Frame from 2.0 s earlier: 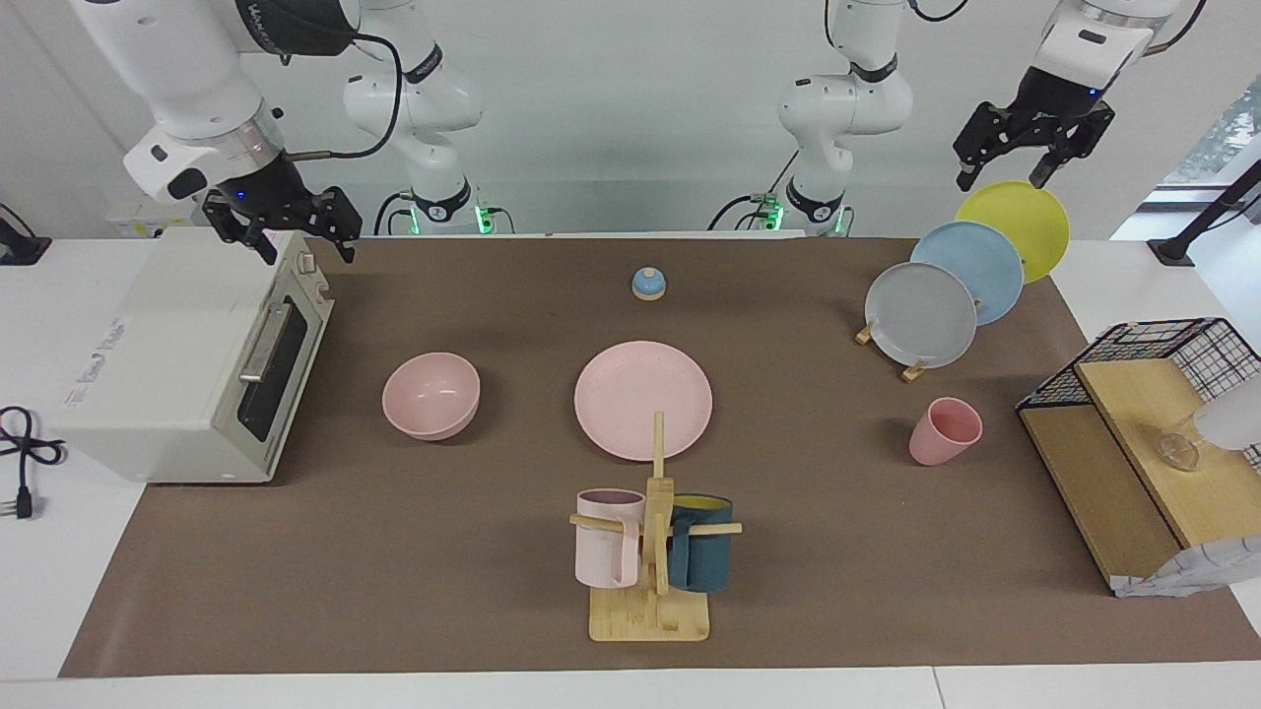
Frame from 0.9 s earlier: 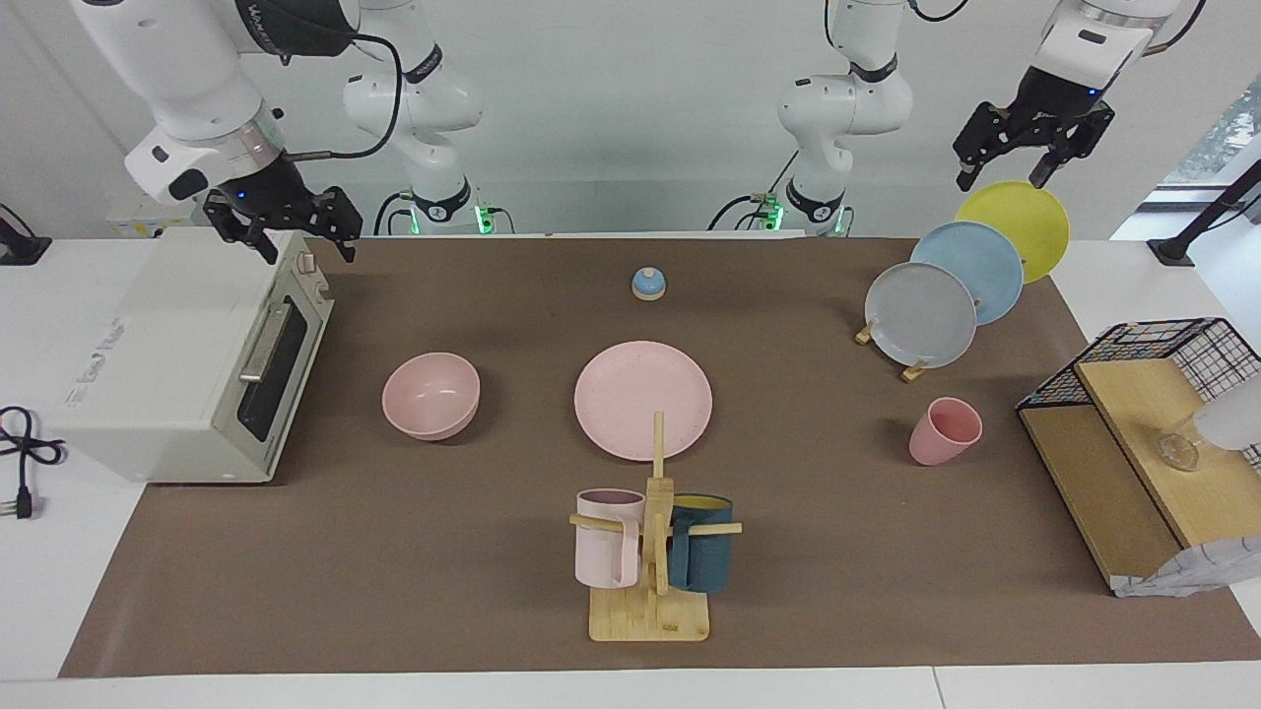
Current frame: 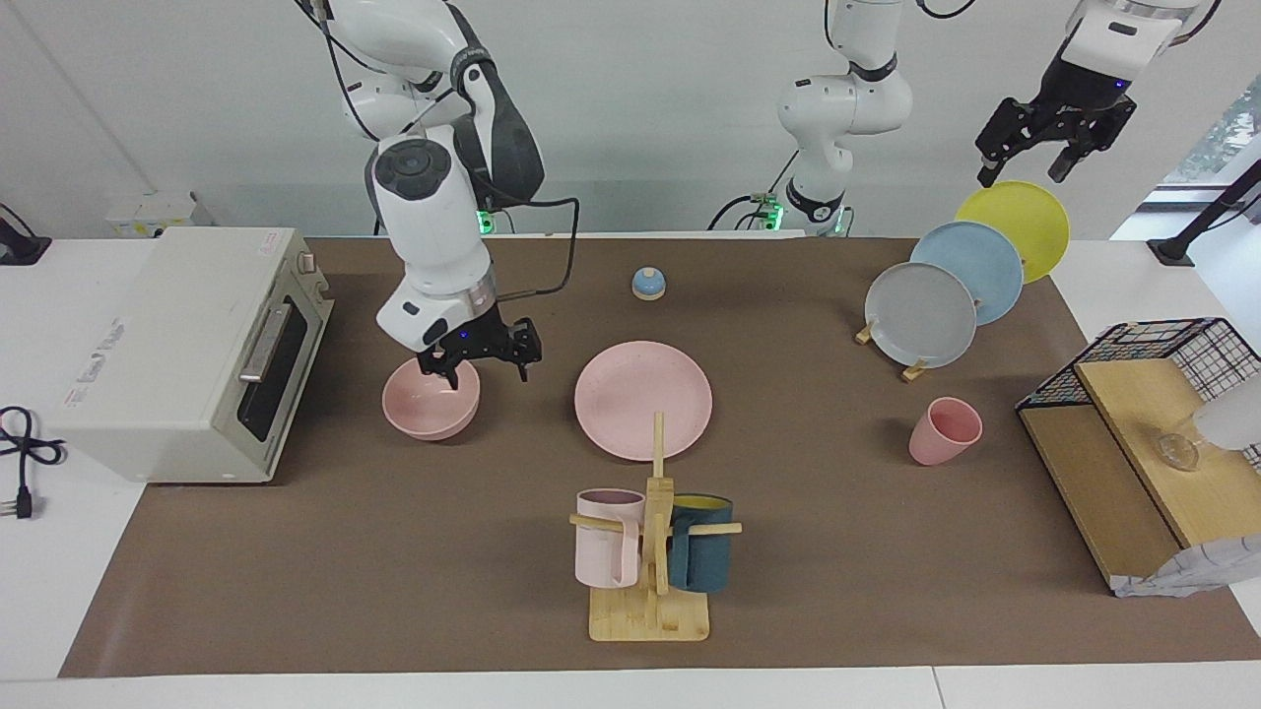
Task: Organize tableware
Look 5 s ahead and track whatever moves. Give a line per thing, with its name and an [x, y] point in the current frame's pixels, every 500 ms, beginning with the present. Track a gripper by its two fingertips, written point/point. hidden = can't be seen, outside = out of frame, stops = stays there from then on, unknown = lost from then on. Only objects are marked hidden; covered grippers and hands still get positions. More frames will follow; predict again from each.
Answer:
pink bowl: [432, 396] [432, 396] [432, 396] [432, 396] [432, 397] [444, 404] [538, 375] [634, 370] [647, 371] [641, 376] [638, 380]
robot's left gripper: [990, 183]/[1055, 177] [982, 213]/[1046, 208] [971, 258]/[1034, 252] [948, 297]/[1011, 293] [906, 369]/[964, 365] [909, 370]/[967, 366] [900, 380]/[956, 376] [894, 390]/[947, 386] [891, 401]/[944, 399] stops
robot's right gripper: [458, 388]/[521, 380] [449, 397]/[506, 392] [452, 400]/[501, 397] [456, 404]/[496, 402] [466, 406]/[488, 405] [483, 403]/[487, 403] [604, 376]/[606, 376] [677, 377]/[680, 377] [689, 375]/[692, 375] [680, 382]/[683, 382] [646, 390]/[676, 392]

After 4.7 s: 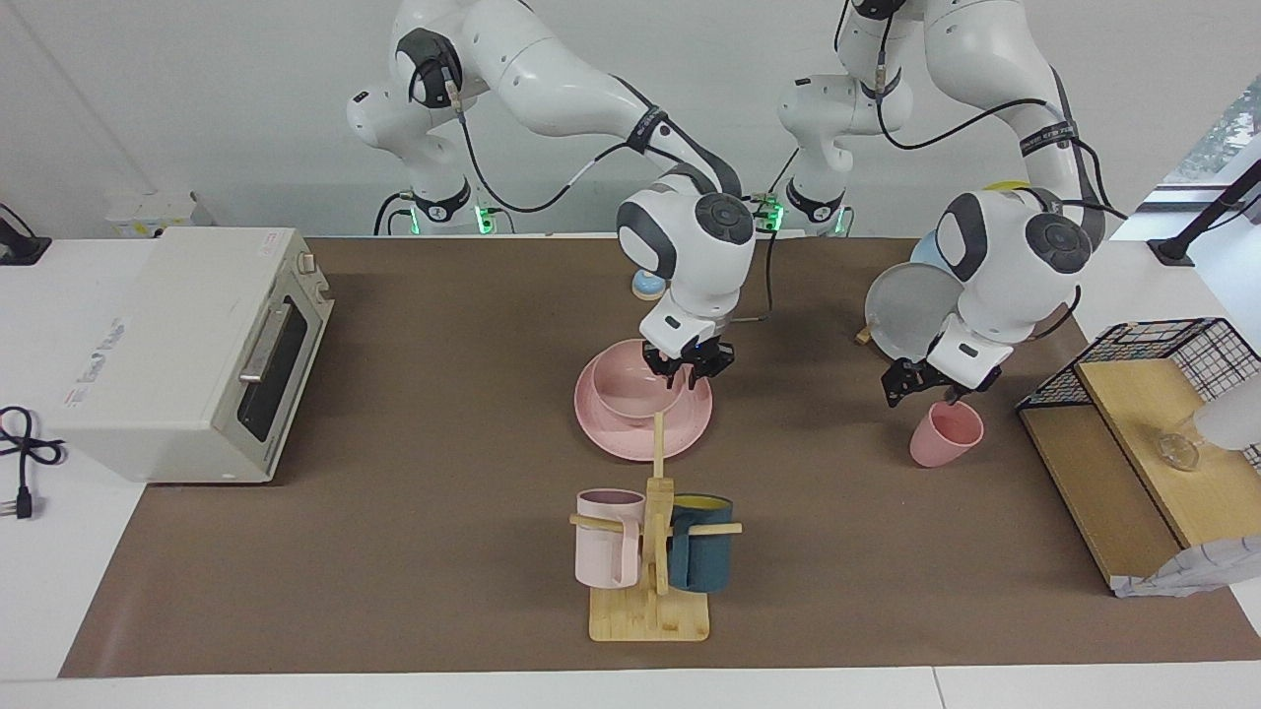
pink cup without handle: [946, 431] [946, 431] [946, 431] [942, 421] [876, 394] [704, 347] [660, 356] [647, 368] [640, 373] stops
robot's left gripper: [893, 405]/[946, 402] [900, 411]/[956, 409] [893, 425]/[940, 423] [917, 427]/[920, 427] [862, 383]/[865, 383] [664, 345]/[667, 344] [620, 358]/[623, 358] [622, 375]/[624, 374] [617, 379]/[620, 378] [601, 383]/[643, 373] [760, 339]/[818, 326]
robot's right gripper: [671, 385]/[686, 386] [588, 387]/[633, 390] [422, 364]/[491, 368] [304, 299]/[378, 302] [289, 294]/[360, 298] [277, 291]/[348, 294] [270, 283]/[342, 287] [262, 284]/[333, 289] stops

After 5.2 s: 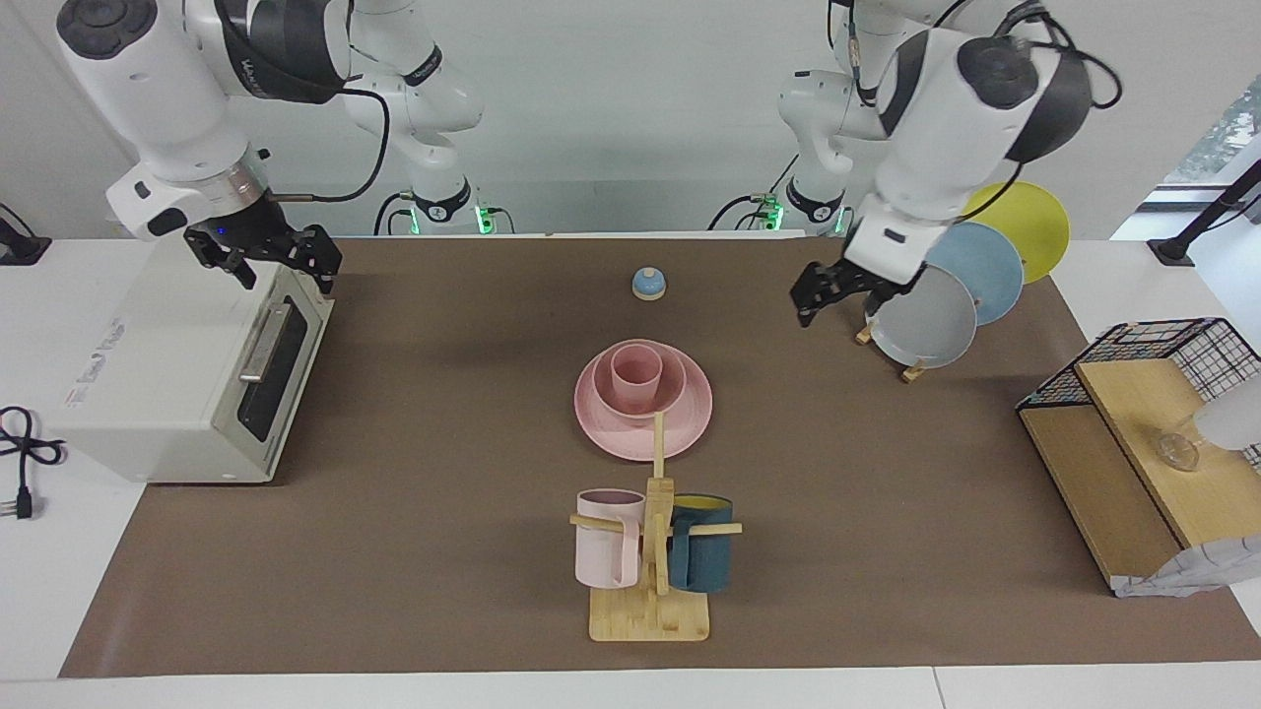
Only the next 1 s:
robot's left gripper: [864, 301]/[925, 294] [933, 259]/[993, 256] [923, 250]/[984, 247]

